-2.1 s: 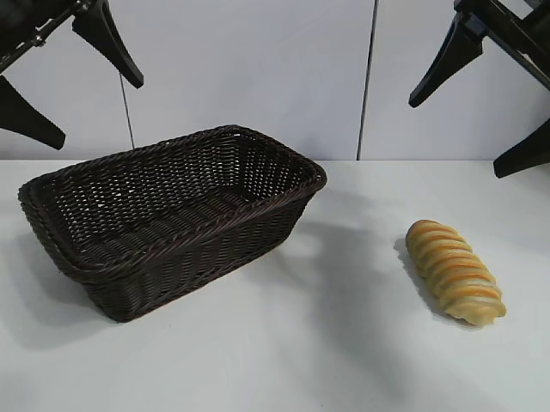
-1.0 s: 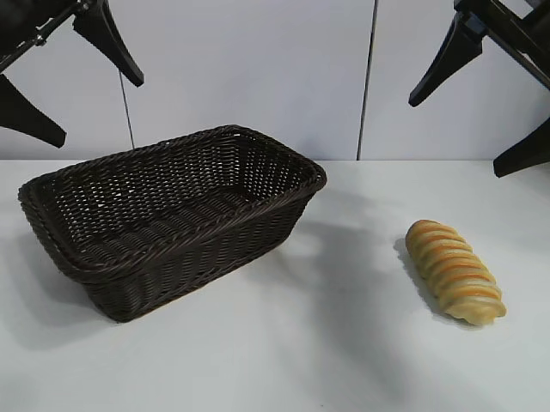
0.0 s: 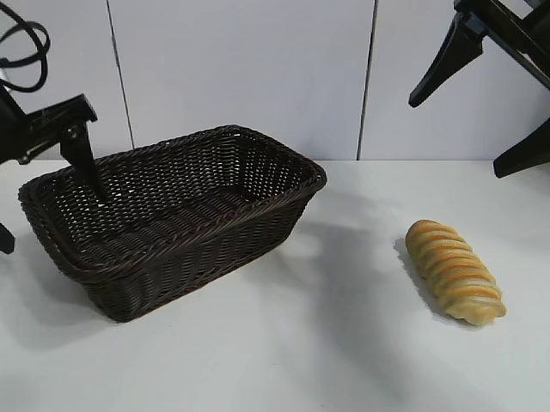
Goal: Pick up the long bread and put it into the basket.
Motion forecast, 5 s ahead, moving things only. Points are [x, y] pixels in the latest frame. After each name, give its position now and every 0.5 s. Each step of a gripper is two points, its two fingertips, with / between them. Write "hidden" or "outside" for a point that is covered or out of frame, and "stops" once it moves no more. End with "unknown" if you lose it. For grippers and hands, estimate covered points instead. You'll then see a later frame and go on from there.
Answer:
dark brown wicker basket: [172, 221] [172, 221] [207, 223] [207, 193] [197, 190] [209, 208] [222, 225] stops
left gripper: [105, 201]/[10, 251] [126, 228]/[58, 265] [101, 247]/[84, 252] [102, 203]/[84, 208] [99, 181]/[73, 187] [126, 191]/[77, 202] [154, 201]/[82, 216] [89, 141]/[45, 156] [8, 69]/[0, 82] outside outside

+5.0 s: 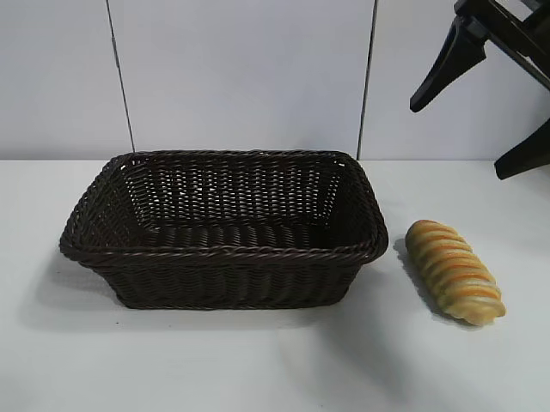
long ridged bread: [455, 272] [455, 272] [455, 272] [455, 272] [455, 272] [455, 272] [455, 272] [455, 272] [455, 272] [451, 265] [412, 206]
right gripper: [413, 110]/[498, 174] [413, 111]/[498, 174] [413, 112]/[498, 173] [426, 112]/[511, 163] [438, 112]/[525, 153] [474, 143]/[548, 163] [468, 192]/[538, 206] [445, 229]/[515, 238] [443, 247]/[492, 251] [437, 257]/[467, 255] [400, 199]/[427, 197]

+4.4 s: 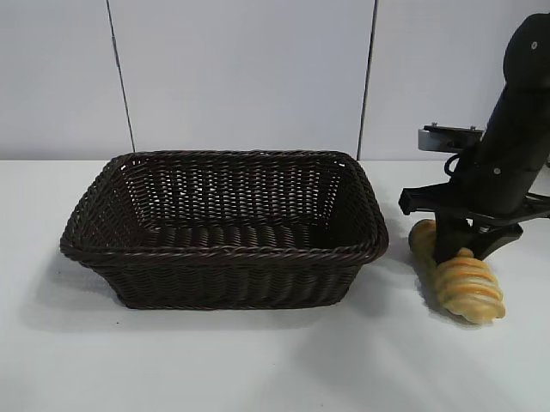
long ridged bread: [455, 272] [417, 213] [379, 155] [340, 96] [260, 167] [248, 202] [229, 237] [225, 243] stops
right gripper: [442, 264]/[472, 262] [404, 206]/[432, 204] [367, 149]/[392, 145] [329, 92]/[352, 87] [273, 173]/[258, 165] [253, 209]/[243, 201] [224, 173]/[212, 162] [299, 116]/[320, 108] [393, 58]/[456, 54] [507, 13]/[548, 10] outside

